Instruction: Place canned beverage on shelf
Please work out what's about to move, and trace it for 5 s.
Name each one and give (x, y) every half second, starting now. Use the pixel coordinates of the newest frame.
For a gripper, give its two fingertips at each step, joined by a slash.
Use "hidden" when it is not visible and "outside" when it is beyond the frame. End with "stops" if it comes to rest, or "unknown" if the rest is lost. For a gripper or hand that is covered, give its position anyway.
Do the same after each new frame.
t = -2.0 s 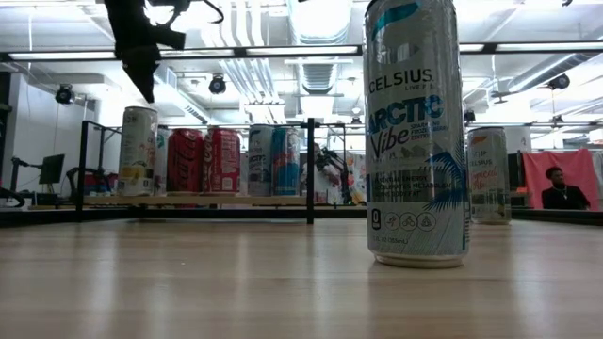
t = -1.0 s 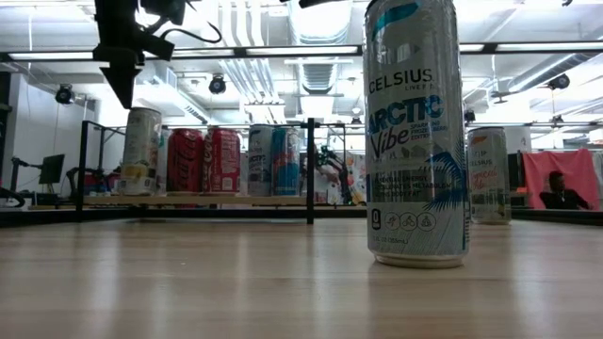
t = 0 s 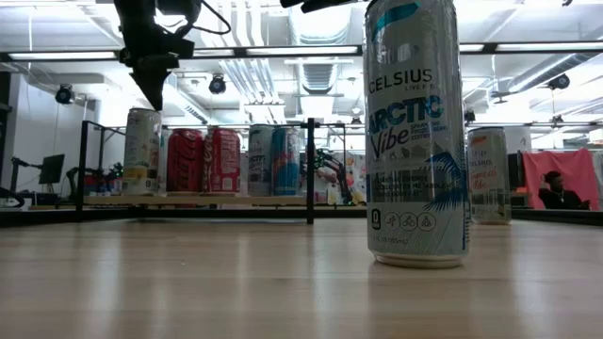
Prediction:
robot's left gripper: (157, 107)/(157, 107) (154, 107)/(154, 107) (151, 108)/(151, 108) (145, 103)/(145, 103) (137, 107)/(137, 107) (125, 118)/(125, 118) (140, 116)/(140, 116) (149, 109)/(149, 109) (164, 105)/(164, 105) (164, 113)/(164, 113) (156, 109)/(156, 109)

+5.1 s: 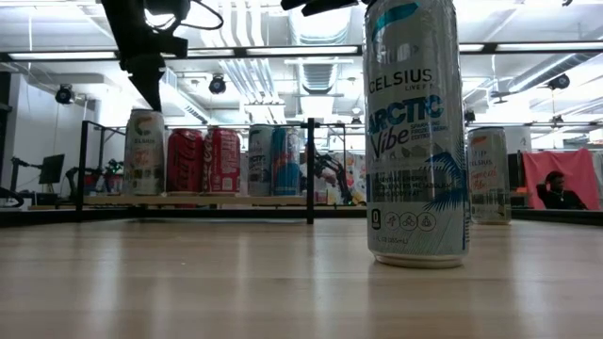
robot's right gripper: (284, 8)/(301, 14) (284, 8)/(301, 14) (284, 8)/(302, 15) (284, 9)/(302, 15) (284, 9)/(302, 15) (284, 9)/(302, 15) (284, 9)/(302, 15) (285, 12)/(302, 18) (290, 20)/(301, 25) (298, 31)/(299, 31) (297, 29)/(297, 29)

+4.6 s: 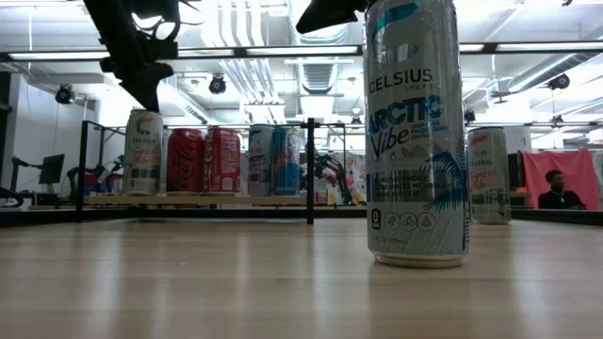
robot's left gripper: (154, 113)/(154, 113) (155, 112)/(155, 112) (162, 111)/(162, 111) (151, 110)/(151, 110) (145, 111)/(145, 111) (149, 104)/(149, 104) (146, 109)/(146, 109) (147, 103)/(147, 103) (143, 108)/(143, 108) (149, 100)/(149, 100) (150, 91)/(150, 91)

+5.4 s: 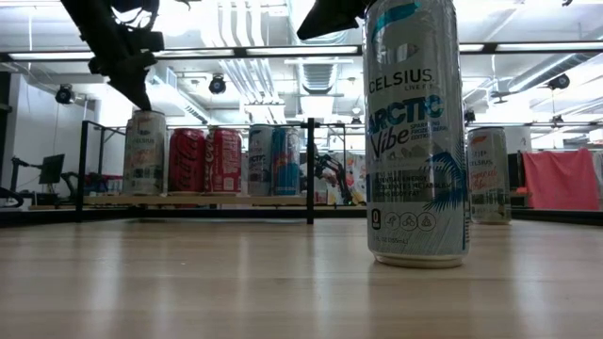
white Celsius Tropical Vibe can: (147, 153) (143, 152) (146, 152) (146, 152) (140, 155) (117, 171) (95, 187) (56, 200) (17, 207) stops
robot's left gripper: (147, 109)/(147, 109) (151, 105)/(151, 105) (156, 108)/(156, 108) (160, 109)/(160, 109) (162, 107)/(162, 107) (157, 109)/(157, 109) (148, 112)/(148, 112) (128, 113)/(128, 113) (106, 97)/(106, 97) (18, 119)/(18, 119) (12, 155)/(12, 155)

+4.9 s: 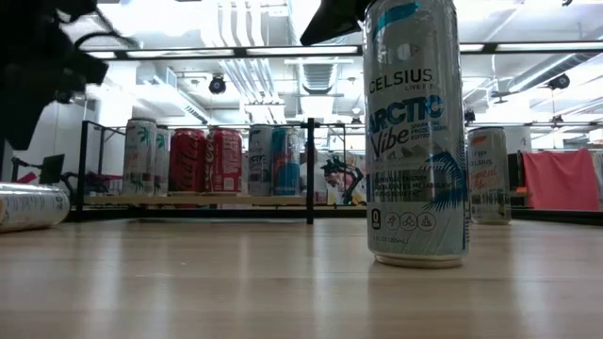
white Celsius Tropical Vibe can: (17, 207) (17, 207) (23, 208) (28, 208) (43, 209) (63, 189) (148, 56) (165, 12) (168, 0) (190, 0) (213, 0)
robot's left gripper: (19, 145)/(19, 145) (16, 162)/(23, 165) outside/(30, 183) (6, 190)/(38, 207) (29, 224)/(58, 235) (68, 202)/(88, 209) (178, 65)/(188, 51) outside outside outside outside
robot's right gripper: (303, 44)/(303, 44) (303, 44)/(303, 44) (302, 44)/(302, 44) (302, 44)/(302, 44) (302, 45)/(303, 45) (305, 51)/(305, 51) (290, 43)/(290, 43) outside outside outside/(245, 14) outside/(235, 8)

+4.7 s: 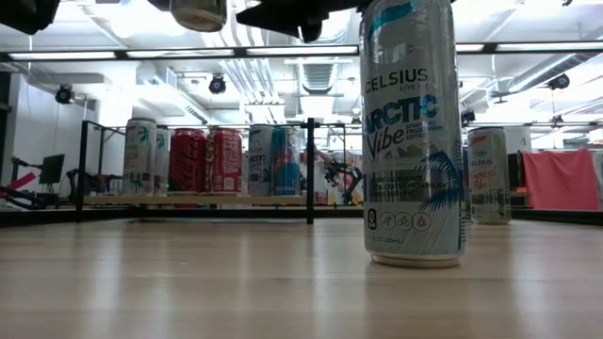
white Celsius Tropical Vibe can: (199, 0) (223, 0) (236, 0) (263, 12) (272, 22) (263, 22) (210, 38) (153, 78) (136, 104) (135, 126) (137, 132)
robot's left gripper: outside outside outside outside outside outside outside (141, 56)/(161, 52) (128, 76)/(148, 74) (122, 99)/(144, 98) (128, 103)/(149, 102)
robot's right gripper: outside/(238, 17) outside/(233, 10) outside/(229, 5) (253, 45)/(271, 47) (255, 50)/(273, 51) (255, 51)/(273, 52) (255, 48)/(281, 51) (257, 50)/(283, 53) (257, 50)/(283, 53) (257, 50)/(283, 52) (255, 44)/(281, 48)

